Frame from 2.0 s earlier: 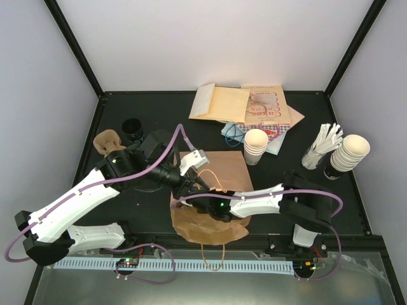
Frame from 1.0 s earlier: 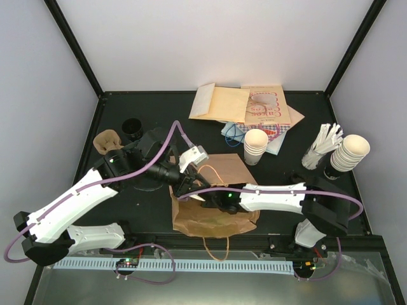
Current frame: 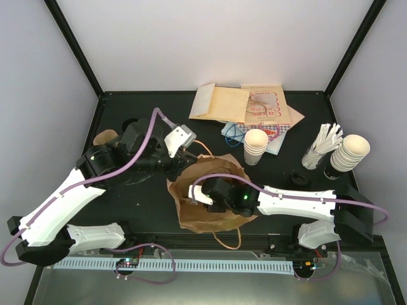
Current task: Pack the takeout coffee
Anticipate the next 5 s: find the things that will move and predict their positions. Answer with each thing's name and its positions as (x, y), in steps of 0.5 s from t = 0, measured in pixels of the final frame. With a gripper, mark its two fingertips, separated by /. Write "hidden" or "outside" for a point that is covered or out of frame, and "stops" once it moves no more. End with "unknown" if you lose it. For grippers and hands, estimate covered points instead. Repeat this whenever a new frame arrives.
brown paper bag: (211, 194) (206, 189) (207, 181) (213, 184) (212, 182) (213, 190) (210, 194) (205, 195) (204, 184) (199, 160) (192, 139)
robot's left gripper: (196, 159)/(196, 159) (193, 167)/(193, 167) (198, 174)/(199, 174) (202, 175)/(202, 175) (201, 171)/(201, 171) (200, 170)/(200, 170) (199, 178)/(199, 178) (197, 177)/(197, 177) (188, 157)/(188, 157) (182, 136)/(182, 136) (168, 119)/(168, 119)
robot's right gripper: (204, 197)/(205, 187) (198, 184)/(204, 175) (199, 180)/(207, 175) (203, 178)/(208, 174) (200, 176)/(209, 170) (193, 189)/(202, 177) (191, 199)/(192, 186) (190, 191)/(190, 190) (191, 189)/(191, 189) (202, 162)/(203, 161) (250, 130)/(250, 129)

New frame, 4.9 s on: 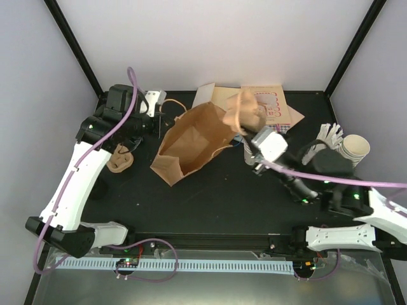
brown paper bag: (195, 141) (184, 133) (187, 132) (189, 132) (191, 131) (191, 131) (193, 130) (193, 133) (193, 134) (189, 136) (188, 135)
brown pulp cup carrier: (245, 112) (232, 157) (225, 175) (218, 193) (216, 203) (217, 204) (218, 204) (220, 203) stops
robot's left gripper: (172, 122)/(173, 122) (166, 113)/(166, 113) (165, 112)/(165, 112) (168, 114)/(168, 114) stops
robot's right gripper: (239, 129)/(240, 128) (223, 178)/(224, 178) (210, 206)/(210, 203) (201, 210)/(212, 188) (207, 202)/(227, 194) (208, 203)/(226, 199) (212, 204)/(224, 201) (220, 195)/(231, 193) (222, 190)/(238, 187) (213, 200)/(228, 197) (215, 201)/(226, 199)

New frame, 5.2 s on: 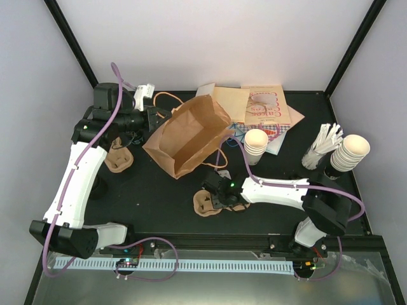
brown paper bag: (188, 135) (194, 135) (191, 136) (189, 139) (191, 148) (196, 157) (201, 160) (204, 163) (207, 168) (206, 170) (212, 170)
brown pulp cup carrier: (221, 202) (227, 197) (235, 179) (227, 157) (201, 152) (197, 157) (199, 160) (199, 163) (201, 165) (205, 167) (212, 177)
robot's left gripper: (170, 115)/(170, 115) (170, 115)/(170, 115) (168, 113)/(168, 113) (168, 118)/(168, 118) (174, 126)/(174, 126) (178, 131)/(178, 131) (185, 135)/(185, 135) (191, 133)/(191, 133) (196, 137)/(196, 137) (197, 140)/(197, 140) (198, 134)/(198, 134)
robot's right gripper: (217, 200)/(226, 199) (223, 195)/(231, 193) (237, 186)/(245, 184) (243, 150)/(251, 147) (201, 150)/(208, 145) (201, 157)/(209, 152) (200, 158)/(207, 153) (198, 164)/(205, 160) (197, 164)/(204, 160) (203, 167)/(209, 163) (213, 178)/(219, 173)

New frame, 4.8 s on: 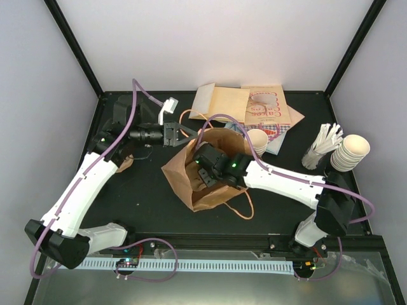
brown paper bag: (208, 168) (221, 173) (223, 175) (224, 177) (222, 176) (222, 175) (222, 175) (221, 175) (218, 168) (215, 168) (214, 167)
brown pulp cup carrier: (207, 172) (221, 189) (221, 188) (221, 189) (221, 189) (221, 189) (221, 189) (220, 188) (218, 182) (218, 182) (215, 178)
robot's left gripper: (197, 135)/(197, 135) (198, 141)/(198, 141) (198, 145)/(198, 145) (198, 143)/(198, 143) (198, 143)/(198, 143) (197, 143)/(197, 143) (197, 142)/(197, 142) (196, 143)/(196, 143) (195, 140)/(195, 140) (192, 138)/(192, 138) (194, 141)/(195, 141)
robot's right gripper: (205, 171)/(211, 166) (229, 187)/(235, 182) (222, 193)/(228, 188) (222, 196)/(229, 191) (217, 200)/(230, 190) (215, 208)/(233, 194) (215, 207)/(234, 193) (212, 195)/(232, 180) (209, 170)/(231, 155) (210, 159)/(234, 144) (211, 152)/(233, 136)

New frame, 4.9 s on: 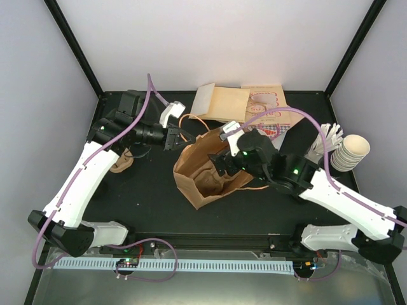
brown paper bag: (214, 167) (212, 166) (212, 163) (207, 144) (196, 142) (196, 148) (190, 139) (179, 123) (175, 120) stops
brown pulp cup carrier: (216, 179) (213, 176) (203, 170) (203, 155) (187, 144) (188, 145) (185, 139) hidden hidden hidden hidden
robot's left gripper: (195, 141)/(195, 141) (194, 142)/(194, 142) (193, 142)/(193, 142) (186, 118)/(186, 119) (188, 133)/(188, 133) (190, 152)/(191, 152) (185, 121)/(185, 121) (174, 100)/(175, 100) (145, 86)/(169, 88) (122, 126)/(148, 125) (130, 155)/(153, 151)
robot's right gripper: (209, 154)/(231, 139) (219, 129)/(244, 114) (226, 93)/(260, 81) (246, 113)/(279, 104) (244, 145)/(271, 135) (243, 151)/(269, 140) (244, 150)/(270, 140) (254, 133)/(282, 131) (254, 136)/(282, 134) (256, 133)/(279, 133) (262, 134)/(276, 136)

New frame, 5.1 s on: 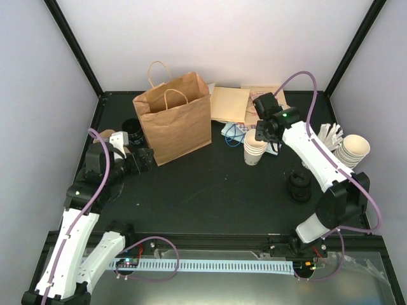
short stack of white paper cups: (255, 147) (255, 147) (255, 147) (255, 148) (256, 146) (261, 149) (258, 151) (258, 150) (257, 150) (260, 150) (262, 151)
robot's left gripper: (130, 155)/(152, 151) (138, 157)/(159, 155) (142, 156)/(162, 154) (143, 156)/(163, 155) (146, 159)/(166, 158) (149, 159)/(168, 157) stops
robot's right gripper: (263, 134)/(276, 136) (262, 137)/(272, 139) (266, 141)/(269, 142) (267, 140)/(267, 140) (268, 138)/(269, 138) (272, 142)/(272, 142) (268, 142)/(268, 143) (273, 142)/(273, 142) stops

